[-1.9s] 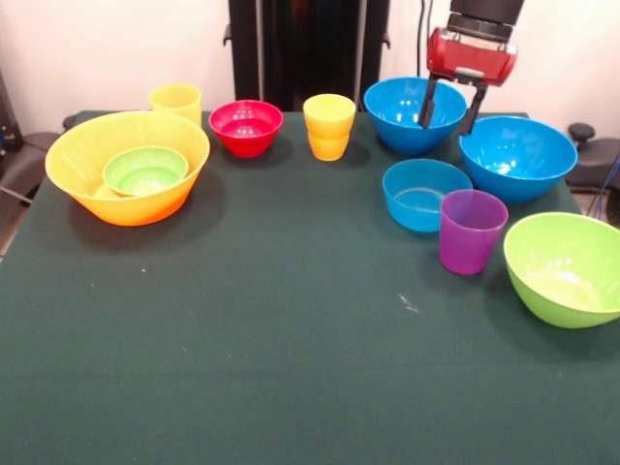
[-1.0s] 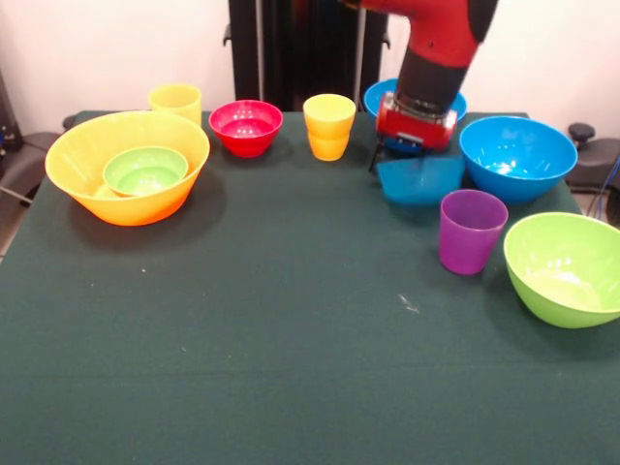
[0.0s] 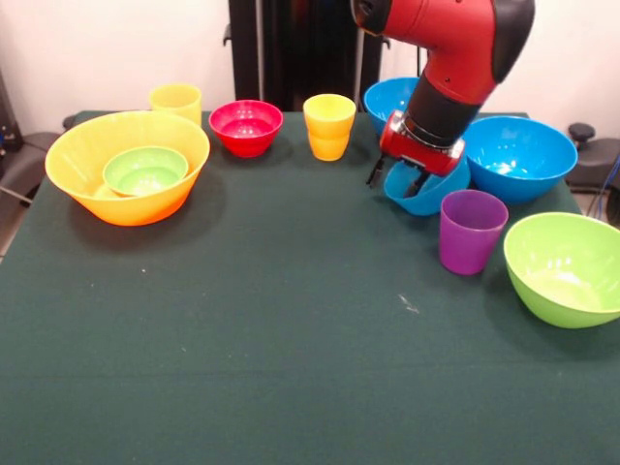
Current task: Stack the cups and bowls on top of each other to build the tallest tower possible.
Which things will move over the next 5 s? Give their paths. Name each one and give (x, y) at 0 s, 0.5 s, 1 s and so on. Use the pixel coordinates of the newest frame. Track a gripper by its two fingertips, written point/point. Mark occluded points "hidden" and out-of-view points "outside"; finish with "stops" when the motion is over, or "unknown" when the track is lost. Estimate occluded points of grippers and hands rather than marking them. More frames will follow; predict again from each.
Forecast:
robot gripper: (370, 186)/(407, 198) (370, 185)/(407, 198) (371, 162)/(409, 176) (362, 121)/(400, 135) (374, 122)/(412, 132) (393, 143)/(433, 152) (403, 162)/(443, 172) (405, 166)/(445, 176) (406, 163)/(446, 173) (384, 122)/(424, 133) (346, 99)/(384, 110)

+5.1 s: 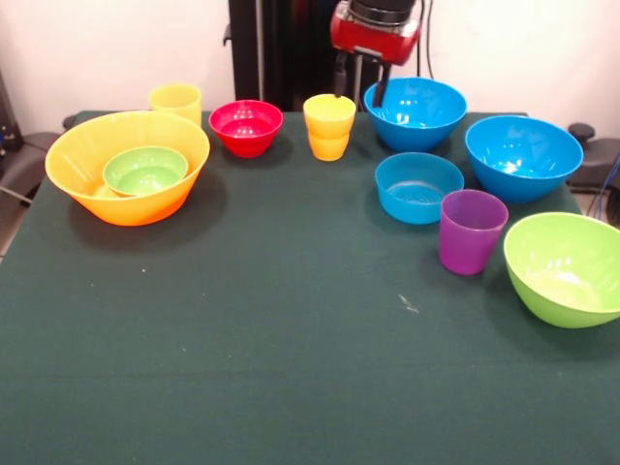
robot gripper: (338, 96)/(376, 107) (323, 96)/(359, 108) (317, 97)/(354, 105) (322, 96)/(359, 101) (338, 93)/(377, 95) (350, 87)/(390, 89) (358, 87)/(396, 89) (358, 93)/(397, 95) (349, 89)/(388, 91) (344, 87)/(382, 89) (338, 84)/(377, 87)

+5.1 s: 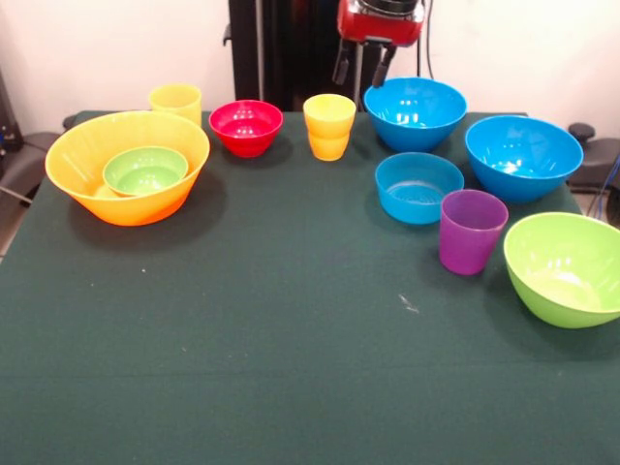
robot gripper: (337, 83)/(376, 86) (333, 98)/(371, 102) (326, 106)/(362, 111) (320, 108)/(357, 113) (318, 118)/(356, 122) (317, 122)/(354, 126) (309, 118)/(348, 123) (310, 109)/(350, 115) (325, 105)/(367, 110) (356, 103)/(398, 106) (380, 102)/(421, 105)

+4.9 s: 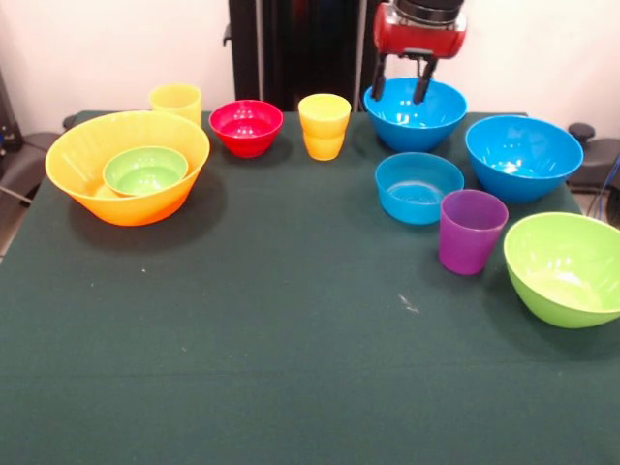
robot gripper: (376, 100)/(417, 103) (395, 110)/(437, 112) (372, 129)/(413, 131) (336, 140)/(376, 143) (321, 141)/(360, 142) (330, 129)/(371, 134) (347, 124)/(391, 129) (371, 120)/(416, 126) (415, 116)/(459, 123) (488, 109)/(531, 121) (508, 127)/(547, 140)

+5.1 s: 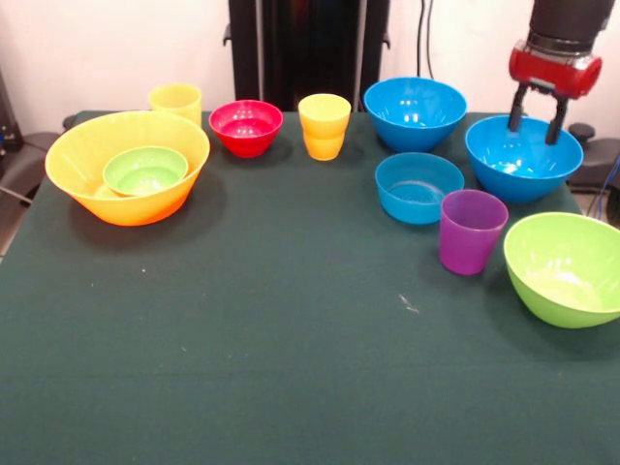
robot gripper: (512, 131)/(550, 143) (484, 146)/(520, 160) (475, 141)/(510, 155) (488, 125)/(525, 138) (499, 118)/(537, 130) (502, 115)/(539, 127) (501, 108)/(538, 120) (493, 104)/(530, 115) (484, 101)/(519, 113) (476, 110)/(511, 120) (465, 120)/(498, 131)

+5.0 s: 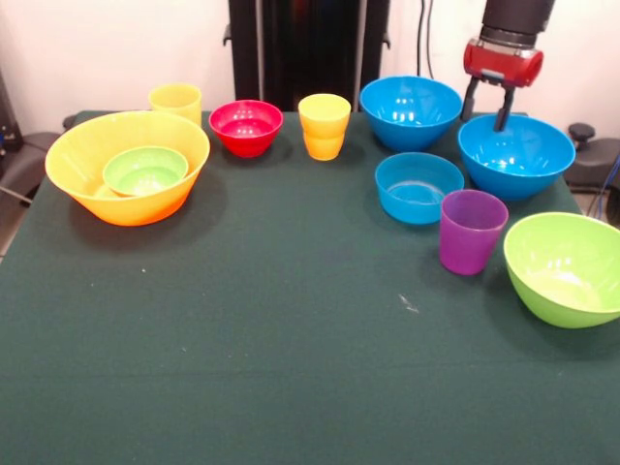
large blue bowl: (515, 156) (515, 156) (515, 156) (515, 150) (491, 123) (497, 119) (502, 120) (517, 125) (534, 134) stops
robot gripper: (465, 120)/(498, 131) (462, 120)/(495, 131) (463, 120)/(496, 131) (456, 123)/(487, 135) (443, 134)/(473, 148) (441, 139)/(471, 152) (443, 138)/(473, 153) (455, 126)/(484, 140) (479, 109)/(499, 120) (490, 111)/(501, 115) (488, 112)/(499, 116)

